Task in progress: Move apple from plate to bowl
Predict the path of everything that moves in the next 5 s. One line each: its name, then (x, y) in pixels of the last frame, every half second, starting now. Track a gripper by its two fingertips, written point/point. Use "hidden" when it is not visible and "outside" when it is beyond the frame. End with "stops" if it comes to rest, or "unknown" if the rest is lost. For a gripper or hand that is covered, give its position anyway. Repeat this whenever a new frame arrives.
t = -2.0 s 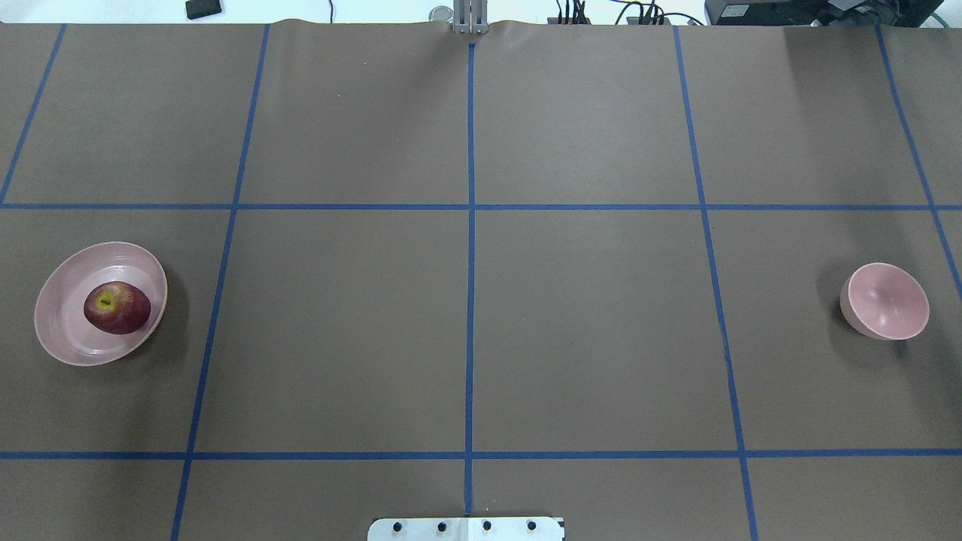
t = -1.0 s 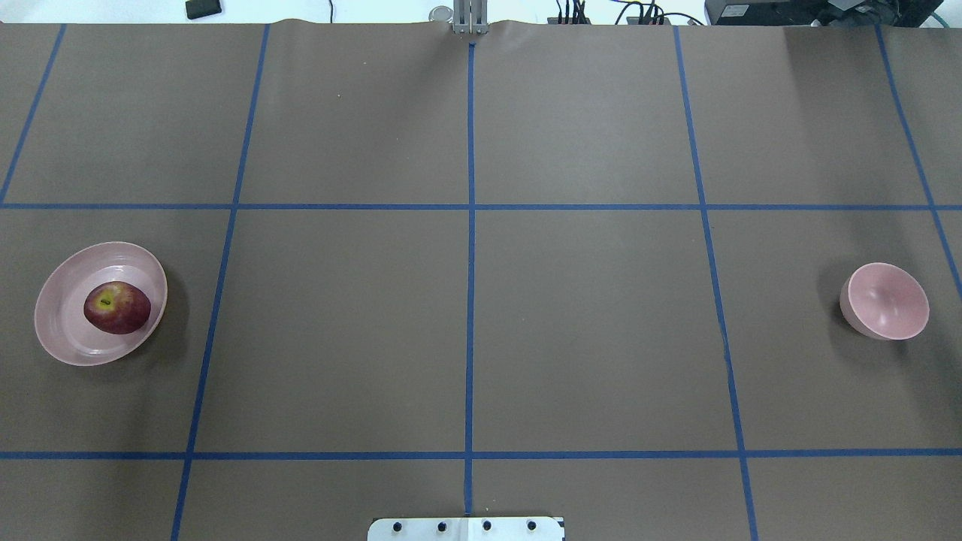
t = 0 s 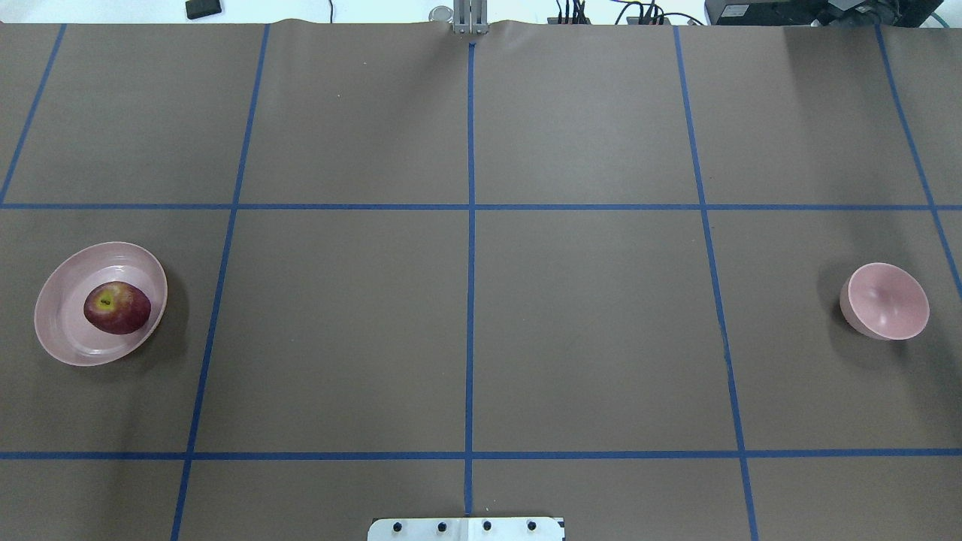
small pink bowl: (884, 302) (884, 302) (884, 302) (884, 302) (884, 302) (885, 296) (887, 288) (862, 222) (806, 176) (738, 147) (681, 121)
robot's left gripper: outside outside outside outside outside outside outside outside outside/(60, 251) (60, 285)/(123, 278) (80, 289)/(141, 283)
robot's right gripper: outside outside (935, 255)/outside (914, 294)/(954, 280) (908, 315)/(946, 302) (912, 318)/(925, 313) (903, 296)/(905, 296) (886, 226)/(888, 226) (839, 187)/(841, 188) (760, 165)/(762, 166) (709, 140)/(711, 141)

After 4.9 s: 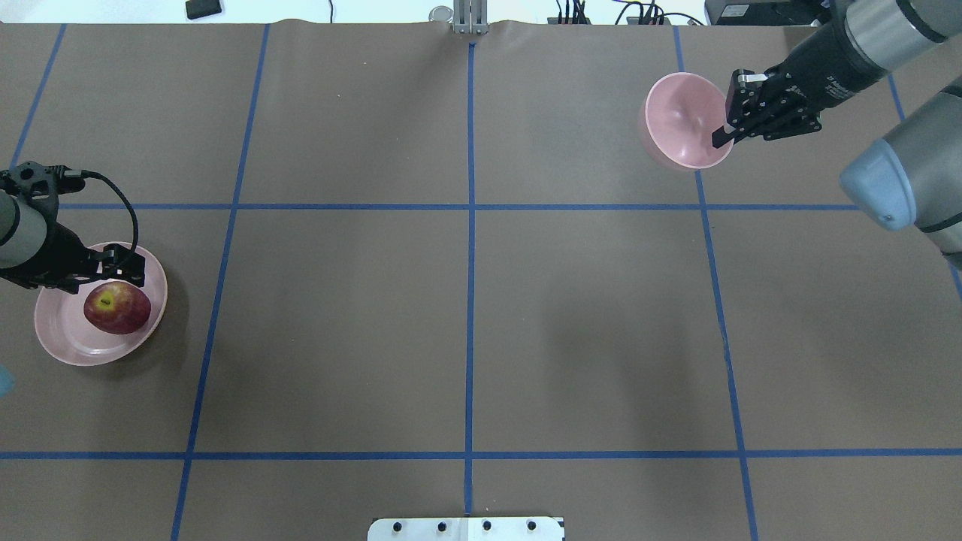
red apple: (117, 308) (117, 308) (117, 308) (117, 308) (116, 306) (104, 280) (101, 263) (102, 258) (107, 256) (115, 254) (131, 244)
small pink bowl: (685, 122) (658, 118) (630, 129) (598, 143) (572, 152) (535, 179) (499, 196) (482, 208) (475, 217) (470, 223) (470, 225)
robot's left gripper: (78, 288)/(140, 282) (80, 292)/(141, 287) (82, 297)/(143, 292) (84, 307)/(145, 303) (90, 308)/(141, 304) (73, 285)/(130, 281) (73, 259)/(132, 254) (74, 256)/(134, 252) (75, 256)/(134, 251) (88, 253)/(147, 248) (101, 246)/(159, 241)
robot's right gripper: (714, 144)/(716, 144) (685, 139)/(687, 140) (657, 149)/(659, 150) (626, 163)/(628, 164) (607, 168)/(609, 169) (579, 191)/(581, 192) (522, 204)/(524, 204) (516, 214)/(518, 214) (511, 222)/(513, 222) (505, 227)/(507, 227) (488, 225)/(511, 225)

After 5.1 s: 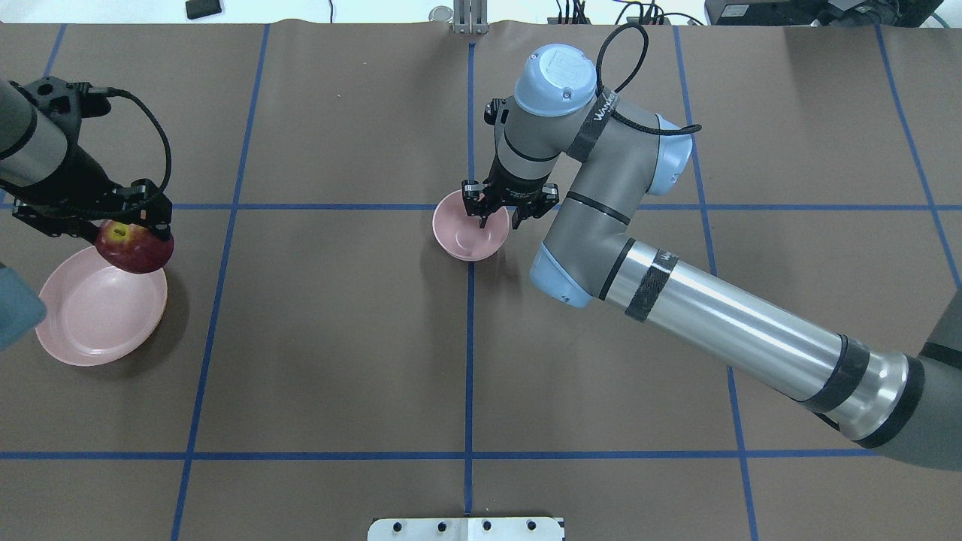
red apple: (134, 242) (245, 221) (374, 222) (457, 210) (471, 217) (476, 224) (473, 227) stops
robot's left gripper: (107, 242)/(165, 236) (211, 220)/(266, 208) (344, 227)/(396, 209) (433, 217)/(480, 197) (450, 221)/(494, 202) (451, 231)/(493, 213) (449, 232)/(490, 215) (443, 223)/(493, 202) (384, 197)/(439, 181) (200, 115)/(262, 108) outside/(7, 73)
robot's right gripper: (485, 222)/(511, 222) (496, 165)/(552, 170) (615, 133)/(670, 121) (707, 131)/(762, 119) (745, 139)/(801, 125) (785, 120)/(844, 111) (812, 115)/(871, 111) (834, 125)/(895, 121) (887, 153)/(950, 150) (938, 186)/outside outside

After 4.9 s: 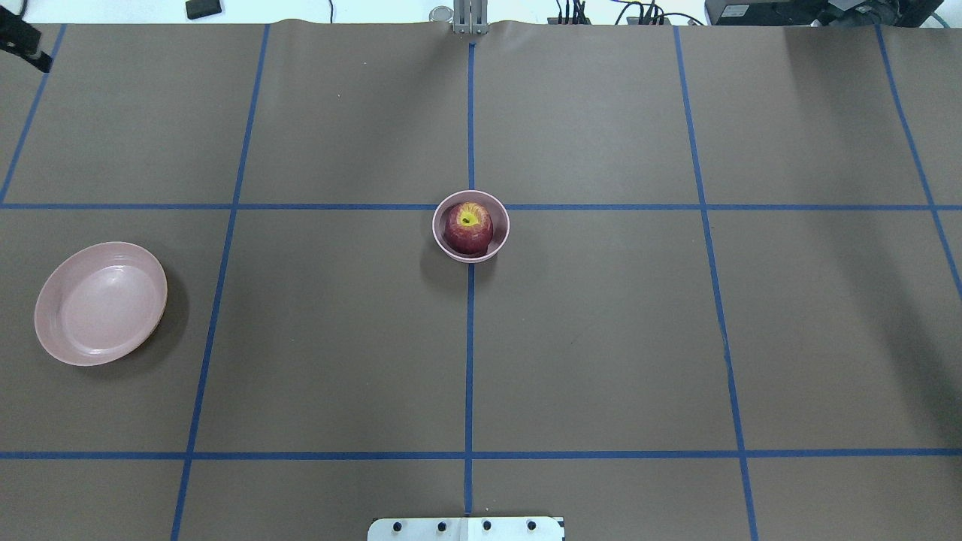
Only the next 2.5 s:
robot's left gripper: outside/(45, 71) outside outside outside stops

